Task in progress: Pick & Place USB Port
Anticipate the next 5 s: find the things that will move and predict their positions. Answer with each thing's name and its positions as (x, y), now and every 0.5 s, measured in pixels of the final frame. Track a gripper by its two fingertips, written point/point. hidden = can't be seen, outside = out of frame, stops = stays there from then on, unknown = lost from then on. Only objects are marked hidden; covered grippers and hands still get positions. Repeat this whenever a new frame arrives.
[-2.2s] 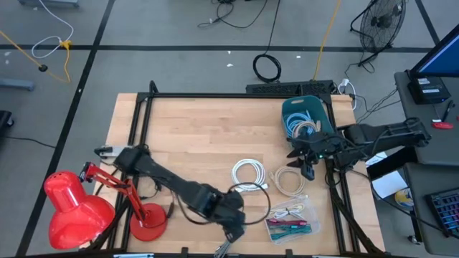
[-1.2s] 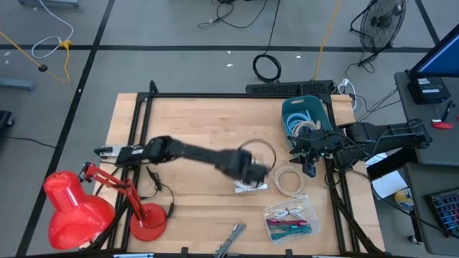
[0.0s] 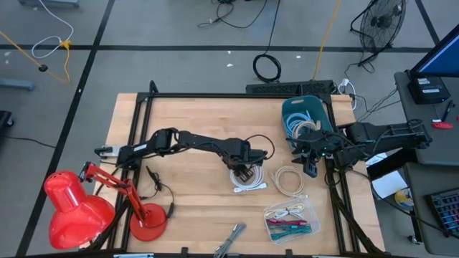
white coiled cable: (247, 176) (248, 173) (256, 144) (257, 111) (258, 106) (261, 113) (262, 116) (263, 118) (267, 137) (278, 163) (284, 173)
robot's left gripper: (231, 165)/(237, 170) (235, 167)/(236, 168) (239, 145)/(241, 145) (239, 109)/(240, 109) (241, 109)/(242, 109) (242, 115)/(244, 115) (246, 118)/(248, 118) (246, 119)/(247, 119) (244, 127)/(250, 129) (247, 127)/(252, 132) (256, 142)/(260, 146)
robot's right gripper: (292, 161)/(292, 154) (292, 161)/(293, 154) (291, 155)/(293, 149) (277, 135)/(281, 131) (274, 128)/(275, 124) (274, 129)/(275, 125) (273, 127)/(273, 122) (272, 126)/(272, 126) (279, 138)/(278, 137) (295, 163)/(294, 164) (301, 170)/(300, 171)

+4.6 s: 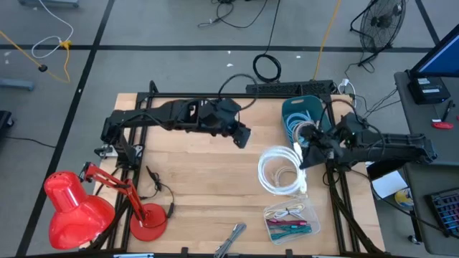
white coiled cable: (282, 170) (284, 174) (300, 183) (301, 183) (302, 183) (300, 182) (299, 180) (304, 173) (303, 162) (298, 154) (294, 147)
robot's left gripper: (246, 127)/(251, 131) (262, 148)/(265, 153) (275, 156)/(279, 163) (288, 167)/(290, 171) (290, 171)/(289, 174) (288, 179)/(288, 182) (287, 180)/(287, 181) (294, 172)/(295, 172) (296, 171)/(297, 172) (285, 156)/(286, 156) (286, 145)/(287, 145)
robot's right gripper: (299, 167)/(298, 167) (302, 171)/(301, 171) (318, 177)/(317, 177) (319, 176)/(318, 177) (320, 177)/(319, 177) (318, 176)/(317, 176) (316, 174)/(314, 175) (314, 165)/(306, 167) (312, 160)/(305, 161) (313, 159)/(306, 159) (310, 154)/(303, 155)

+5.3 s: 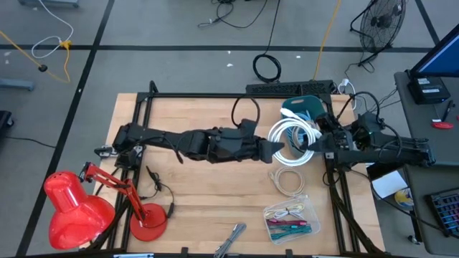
white coiled cable: (293, 140) (290, 131) (291, 122) (295, 117) (298, 113) (299, 113) (299, 115) (298, 117) (298, 120) (301, 127) (301, 127)
robot's left gripper: (284, 142)/(285, 143) (281, 134)/(282, 134) (282, 123)/(283, 123) (249, 77)/(253, 80) (223, 80)/(228, 85) (223, 86)/(228, 92) (224, 88)/(229, 93) (224, 94)/(229, 100) (224, 97)/(229, 103) stops
robot's right gripper: (308, 149)/(301, 149) (306, 140)/(300, 140) (300, 135)/(298, 135) (295, 111)/(295, 111) (294, 118)/(294, 118) (301, 126)/(302, 126) (302, 125)/(302, 125) (295, 127)/(296, 127) (295, 129)/(298, 129) (293, 135)/(300, 137) (293, 142)/(301, 144)

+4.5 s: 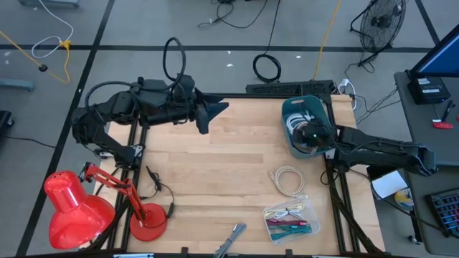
robot's left gripper: (224, 96)/(229, 103) (223, 98)/(228, 105) (223, 97)/(228, 104) (222, 95)/(228, 102) (221, 98)/(227, 104) (232, 107)/(238, 113) (247, 114)/(252, 120) (249, 115)/(255, 121) (250, 123)/(255, 130) stops
robot's right gripper: (293, 135)/(300, 137) (293, 142)/(301, 144) (290, 112)/(293, 115) (297, 123)/(287, 123) (314, 163)/(300, 164) (307, 198)/(298, 198) (291, 188)/(293, 183) (285, 193)/(287, 187) (281, 192)/(284, 185) (283, 189)/(287, 181) (282, 192)/(285, 185)

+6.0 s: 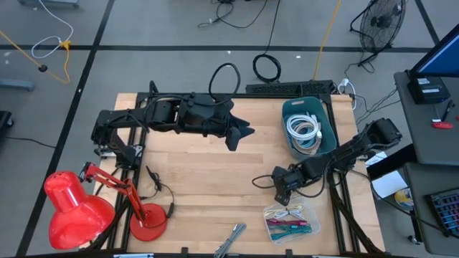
beige coiled cable: (289, 181) (296, 177) (303, 172) (311, 169) (315, 175) (311, 180) (309, 183) (307, 182) (307, 181) (302, 168) (286, 117)
robot's left gripper: (250, 124)/(255, 130) (249, 121)/(254, 127) (221, 120)/(229, 123) (251, 133)/(254, 129) (272, 148)/(275, 144) (294, 167)/(298, 165) (295, 177)/(299, 175) (297, 178)/(301, 176) (299, 175)/(300, 175) (299, 168)/(300, 168) (284, 102)/(285, 102)
robot's right gripper: (278, 194)/(281, 187) (276, 191)/(277, 189) (281, 194)/(281, 192) (323, 187)/(322, 185) (326, 194)/(325, 192) (322, 202)/(321, 200) (320, 202)/(318, 201) (318, 202)/(316, 201) (313, 199)/(312, 197) (291, 185)/(290, 173) (311, 151)/(309, 139)

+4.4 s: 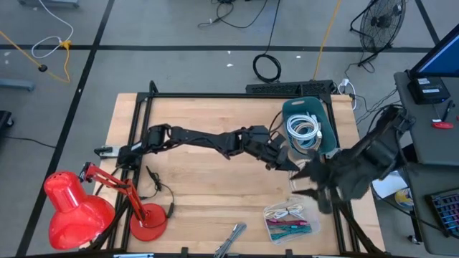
beige coiled cable: (306, 178) (289, 127) (271, 88) (250, 92) (254, 99) (255, 100) (256, 104) (258, 108) (268, 115) (290, 126) (304, 124)
robot's left gripper: (299, 172)/(300, 172) (290, 114)/(291, 114) (259, 84)/(259, 84) (240, 95)/(240, 95) (242, 100)/(241, 100) (242, 101)/(242, 101) (243, 104)/(243, 104) (244, 107)/(244, 107) (228, 98)/(223, 98) (221, 104)/(218, 105) (222, 104)/(220, 104)
robot's right gripper: (292, 193)/(290, 181) (310, 159)/(307, 146) (317, 120)/(316, 113) (315, 106)/(313, 104) (284, 103)/(281, 104) (276, 103)/(272, 104) (272, 105)/(268, 106) (269, 107)/(268, 107) (274, 132)/(272, 133) (303, 129)/(304, 130) (313, 126)/(314, 127)

